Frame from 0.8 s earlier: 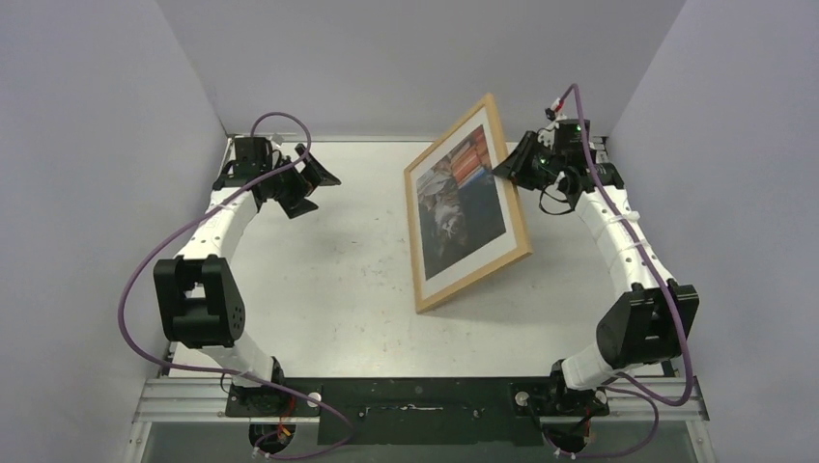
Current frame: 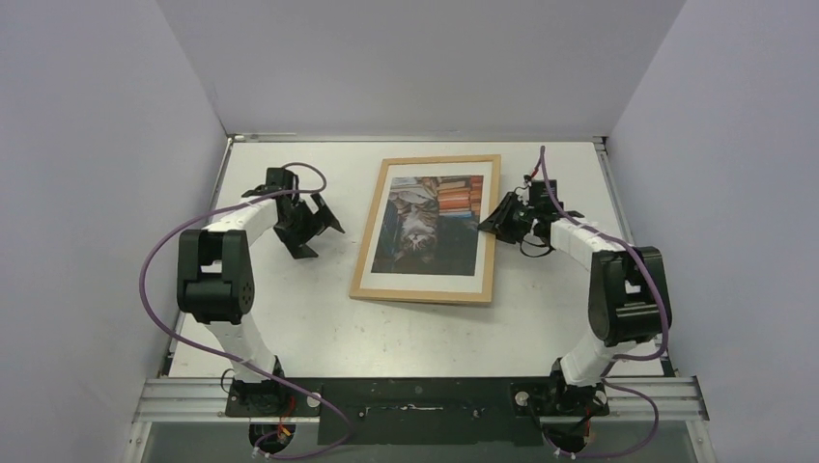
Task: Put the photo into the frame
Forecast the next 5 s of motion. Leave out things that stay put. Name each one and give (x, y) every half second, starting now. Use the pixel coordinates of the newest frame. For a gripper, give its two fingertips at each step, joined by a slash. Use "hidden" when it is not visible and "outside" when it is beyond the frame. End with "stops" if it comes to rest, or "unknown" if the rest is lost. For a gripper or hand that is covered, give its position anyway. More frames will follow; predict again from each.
wooden frame with cat photo: (431, 226) (431, 235) (431, 235) (431, 235) (429, 237) (420, 242) (409, 227) (401, 228) (403, 235) stops
robot's left gripper: (319, 253)/(343, 231) (327, 272)/(351, 257) (345, 301)/(362, 296) (358, 325)/(369, 324) (355, 319)/(364, 317) (340, 293)/(348, 288) (319, 239)/(327, 235) (326, 194)/(335, 189) (329, 199)/(350, 189) (313, 228)/(340, 213) (333, 270)/(358, 252)
robot's right gripper: (481, 229)/(486, 232) (489, 238)/(507, 247) (491, 177)/(509, 186) (483, 160)/(502, 168) (470, 163)/(486, 167) (482, 194)/(498, 200) (476, 243)/(495, 248) (432, 305)/(451, 299) (442, 256)/(465, 252) (470, 188)/(495, 192) (464, 204)/(488, 209)

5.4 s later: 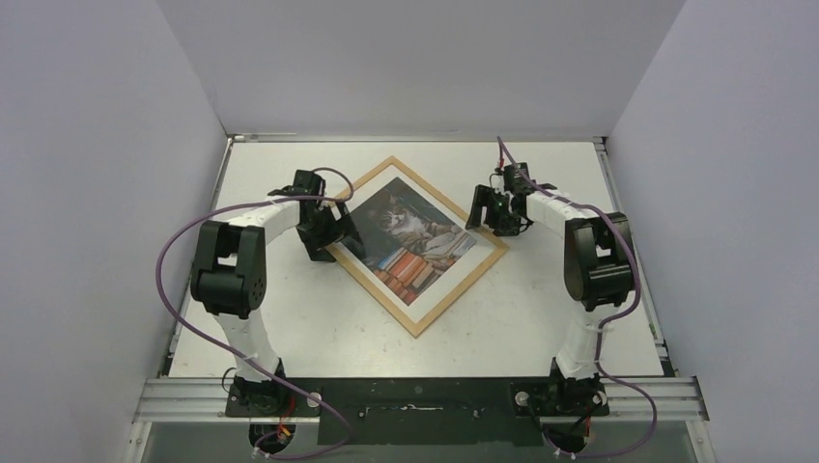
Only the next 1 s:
robot's left gripper: (338, 258)/(362, 242) (329, 247)/(357, 234) (284, 222)/(320, 209)
robot's right gripper: (467, 227)/(490, 233) (496, 227)/(525, 235) (561, 202)/(594, 218)

